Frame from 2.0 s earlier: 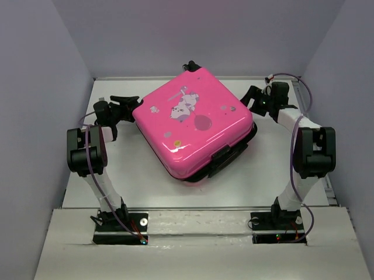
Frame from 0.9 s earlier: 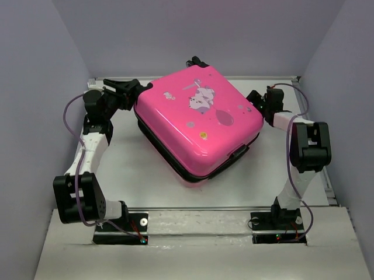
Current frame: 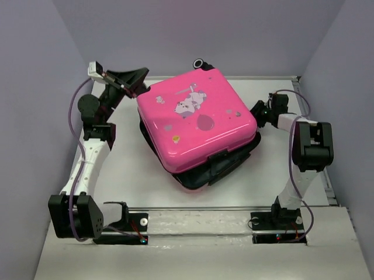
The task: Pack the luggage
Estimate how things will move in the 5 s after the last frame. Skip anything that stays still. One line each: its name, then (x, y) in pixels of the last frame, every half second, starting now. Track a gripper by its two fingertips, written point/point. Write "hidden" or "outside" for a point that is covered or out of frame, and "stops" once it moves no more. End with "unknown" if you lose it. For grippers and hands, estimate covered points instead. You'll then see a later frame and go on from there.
pink hard-shell suitcase: (198, 125) (198, 126) (198, 127) (198, 127) (199, 127) (199, 130) (200, 133) (200, 135) (200, 135) (199, 135) (193, 129)
robot's left gripper: (146, 67)/(146, 67) (123, 106)/(124, 97) (128, 100)/(134, 87) (148, 94)/(152, 82) (151, 87)/(150, 77) (150, 79)/(150, 68) (147, 94)/(146, 82) (143, 117)/(142, 106) (129, 117)/(134, 103) (153, 163)/(154, 162) (161, 152)/(162, 150)
robot's right gripper: (243, 118)/(247, 121) (251, 129)/(255, 132) (250, 129)/(257, 134) (250, 127)/(256, 133) (250, 127)/(256, 132) (249, 125)/(256, 131) (247, 125)/(254, 130) (248, 123)/(254, 129) (247, 123)/(250, 126) (246, 124)/(247, 125) (245, 123)/(246, 124)

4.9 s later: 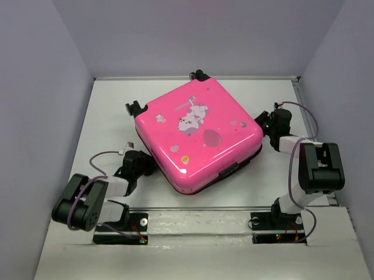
pink hard-shell suitcase: (198, 134) (180, 115) (176, 119) (177, 121) (177, 121) (177, 121) (168, 121) (159, 121) stops
robot's left gripper: (162, 161)/(163, 159) (140, 127)/(141, 125) (124, 147)/(127, 135) (119, 139)/(123, 127) (114, 113)/(114, 113) (192, 144)/(192, 144) (195, 170)/(195, 170) (181, 171)/(181, 171) (177, 168)/(177, 168) stops
robot's right gripper: (245, 124)/(246, 125) (226, 131)/(226, 131) (225, 146)/(230, 147) (235, 146)/(236, 146) (231, 155)/(231, 155) (226, 162)/(226, 162) (219, 151)/(219, 151) (207, 147)/(208, 147) (204, 169)/(211, 164) (197, 167)/(203, 159) (196, 162)/(196, 161)

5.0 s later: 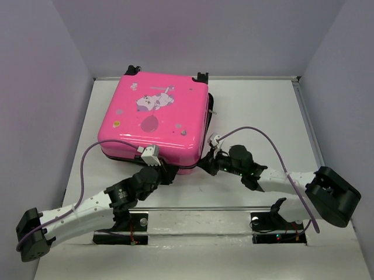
pink hard-shell suitcase: (157, 120) (159, 117) (161, 114) (165, 112) (174, 115) (184, 118) (192, 120) (192, 121) (194, 122) (192, 116) (191, 115)
robot's left gripper: (177, 167)/(177, 167) (187, 159)/(187, 159) (181, 150)/(195, 152) (93, 111)/(111, 99) (118, 122)/(132, 112) (151, 124)/(163, 117) (149, 119)/(163, 114) (120, 106)/(135, 96) (129, 127)/(140, 115) (140, 150)/(151, 139) (146, 150)/(161, 143)
robot's right gripper: (196, 162)/(196, 161) (202, 166)/(202, 166) (192, 160)/(192, 160) (193, 160)/(193, 160) (195, 161)/(195, 161) (177, 162)/(177, 162) (158, 181)/(170, 169) (237, 114)/(237, 114) (248, 135)/(248, 135) (232, 108)/(235, 109) (229, 79)/(244, 82)

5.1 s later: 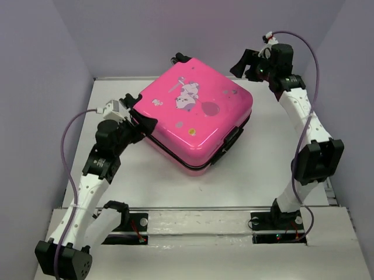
pink hard-shell suitcase: (191, 115) (191, 115) (191, 115) (190, 115) (188, 114) (192, 111) (199, 106) stops
robot's left gripper: (142, 128)/(156, 121) (138, 132)/(150, 126) (163, 161)/(168, 159) (173, 168)/(178, 167) (178, 170)/(182, 169) (186, 164)/(191, 164) (182, 152)/(196, 151) (133, 101)/(146, 92) (140, 96)/(149, 85) (141, 96)/(148, 84) (142, 94)/(146, 81)
robot's right gripper: (232, 70)/(246, 72) (237, 141)/(237, 140) (226, 149)/(230, 147) (218, 152)/(224, 146) (215, 152)/(215, 152) (202, 170)/(202, 170) (196, 160)/(196, 160) (194, 160)/(194, 160) (194, 160)/(194, 160) stops

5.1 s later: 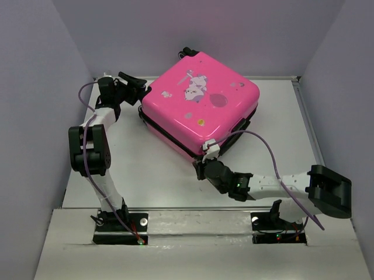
pink hard-shell suitcase: (199, 106) (197, 108) (198, 110) (213, 109) (216, 110) (217, 111) (217, 111) (218, 112) (219, 113) (197, 118) (163, 125)
robot's left gripper: (142, 93)/(146, 81) (140, 91)/(143, 83) (134, 119)/(135, 111) (183, 150)/(187, 147) (242, 130)/(242, 130) (187, 130)/(202, 133) (182, 150)/(197, 157) (194, 151)/(200, 156) (199, 152)/(206, 158) (221, 151)/(228, 155) (230, 158)/(230, 158)
robot's right gripper: (192, 162)/(192, 162) (190, 163)/(190, 163) (172, 154)/(172, 154) (186, 160)/(186, 160) (211, 163)/(211, 163) (208, 162)/(208, 162) (209, 163)/(209, 163) (208, 165)/(213, 162) (248, 146)/(249, 147) (238, 118)/(240, 118) (232, 121)/(240, 118)

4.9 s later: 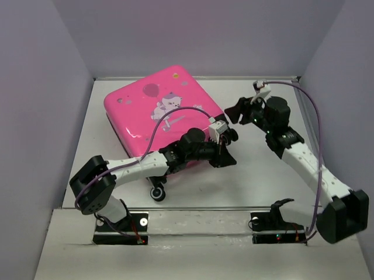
pink hard-shell suitcase: (165, 125) (158, 127) (155, 124) (153, 121) (151, 118) (161, 113) (170, 108) (176, 104) stops
robot's left gripper: (236, 161)/(236, 161) (215, 155)/(227, 158) (176, 148)/(188, 149) (163, 148)/(177, 147) (165, 146)/(180, 144) (169, 140)/(183, 139) (172, 145)/(187, 143) (199, 152)/(215, 153) (211, 142)/(227, 142) (219, 140)/(232, 140) (220, 140)/(229, 139)
robot's right gripper: (227, 108)/(237, 106) (230, 135)/(239, 133) (217, 133)/(227, 125) (205, 133)/(213, 126) (203, 125)/(215, 119) (209, 125)/(217, 121) (209, 133)/(222, 129) (221, 129)/(240, 123) (229, 137)/(246, 135) (239, 144)/(245, 144) (228, 146)/(234, 144)

